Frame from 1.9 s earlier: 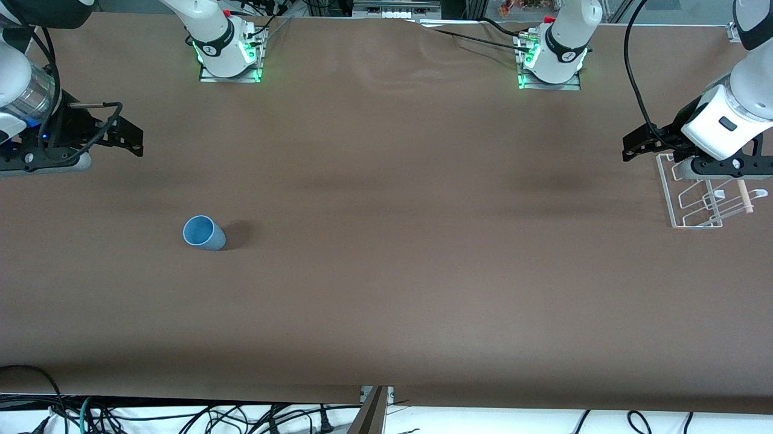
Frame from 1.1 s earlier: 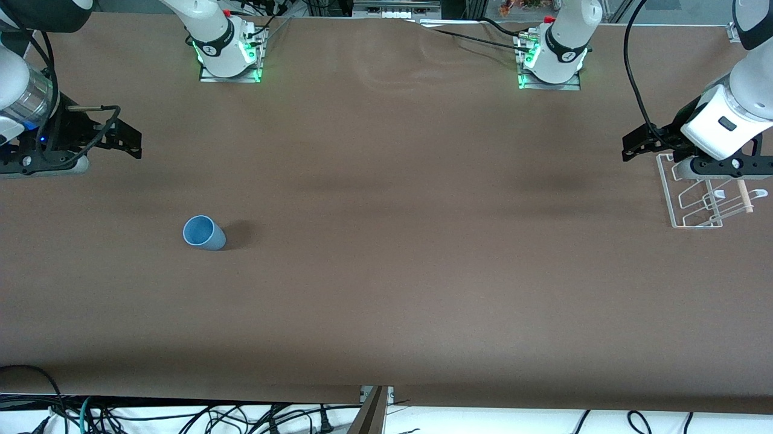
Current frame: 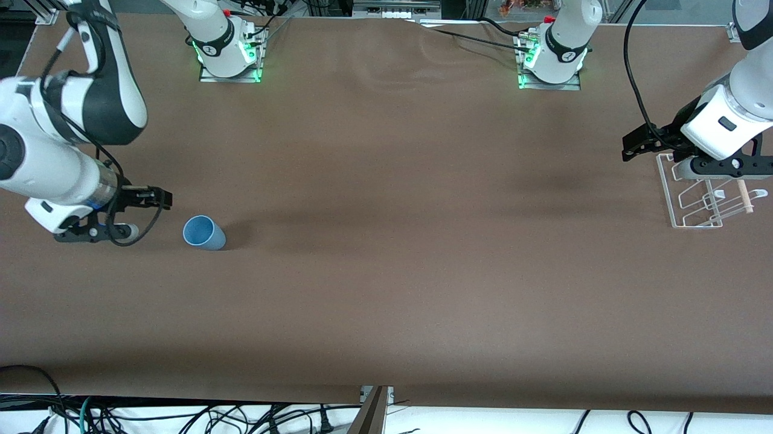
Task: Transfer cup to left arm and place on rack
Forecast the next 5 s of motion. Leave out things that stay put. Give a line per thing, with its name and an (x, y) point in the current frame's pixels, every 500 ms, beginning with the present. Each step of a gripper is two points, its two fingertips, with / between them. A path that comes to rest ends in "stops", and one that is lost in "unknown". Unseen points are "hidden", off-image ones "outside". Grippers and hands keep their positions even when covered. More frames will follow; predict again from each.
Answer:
blue cup: (204, 233) (204, 233) (204, 233) (204, 233) (205, 232) (221, 233) (252, 236) (303, 238) (343, 239) (384, 242) (414, 234)
robot's left gripper: (625, 156)/(671, 157) (625, 157)/(671, 157) (624, 158)/(669, 159) (623, 158)/(669, 159) (623, 158)/(669, 159) (623, 158)/(669, 159) (623, 158)/(668, 159) (623, 158)/(669, 159) (623, 158)/(669, 159) (591, 160)/(634, 163) (521, 173)/(547, 181)
robot's right gripper: (124, 207)/(166, 205) (152, 220)/(189, 217) (158, 229)/(193, 226) (168, 232)/(199, 230) (186, 232)/(191, 232) (199, 237)/(200, 237) (234, 236)/(236, 236) (287, 236)/(288, 236) (329, 236)/(330, 237) (368, 240)/(370, 240) (403, 229)/(404, 229)

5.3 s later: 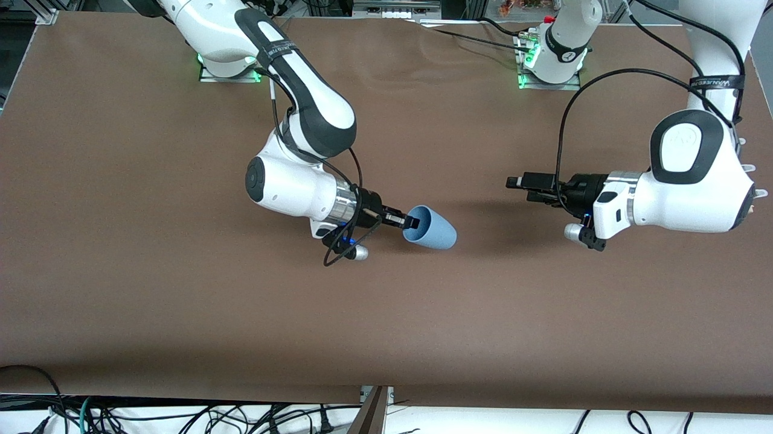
blue cup: (430, 228) (444, 216) (454, 211) (458, 210) (458, 210) (458, 210) (459, 210) (466, 211) (512, 216) (559, 221) (598, 225)
robot's left gripper: (508, 181)/(527, 193) (504, 193)/(515, 219) (494, 188)/(499, 228) (473, 191)/(475, 233) (458, 192)/(459, 234) (455, 195)/(454, 230) (455, 196)/(454, 230) (465, 199)/(464, 232) (499, 206)/(496, 238) (562, 211)/(559, 241) (625, 216)/(624, 247)
robot's right gripper: (414, 224)/(416, 224) (429, 213)/(430, 213) (440, 205)/(441, 206) (441, 205)/(442, 205) (442, 205)/(443, 205) (443, 204)/(444, 205) (428, 208)/(442, 215) (371, 221)/(392, 237) (315, 229)/(343, 238) (222, 237)/(257, 240) (153, 224)/(196, 229)

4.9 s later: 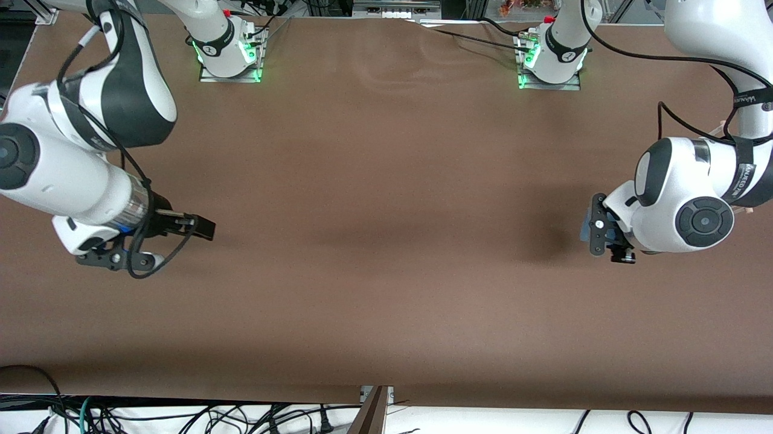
blue cup: (598, 225) hidden hidden (744, 180) (748, 180) (744, 181) (742, 182) (738, 184) (738, 188) (705, 204) hidden
robot's left gripper: (610, 215)/(609, 246) (673, 205)/(674, 236) (735, 183)/(741, 215) (736, 163)/(749, 192) (741, 166)/(758, 193) (736, 169)/(752, 195) (734, 170)/(750, 196) (731, 172)/(747, 197) (732, 176)/(748, 201) (728, 175)/(748, 205) (740, 180)/(766, 209)
robot's right gripper: (169, 231)/(210, 236) (107, 200)/(152, 208) (76, 174)/(124, 182) (76, 170)/(125, 174) stops

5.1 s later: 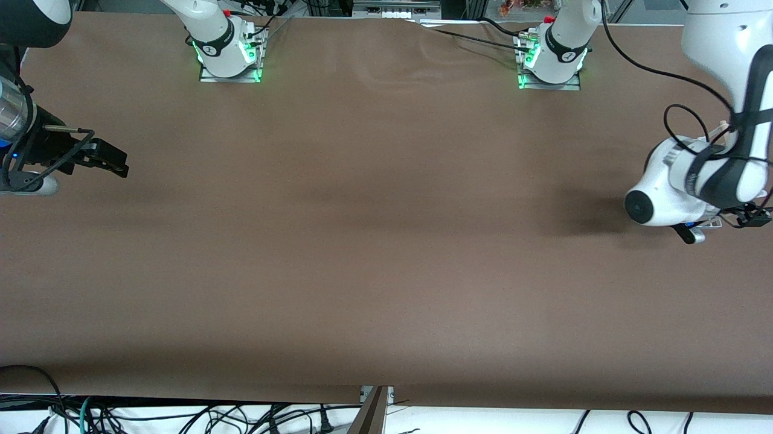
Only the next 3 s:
robot's left gripper: (738, 180)/(769, 208) (697, 188)/(740, 207) (627, 201)/(666, 210) (606, 200)/(647, 207) (632, 186)/(678, 189) (625, 178)/(668, 177) (625, 178)/(669, 177)

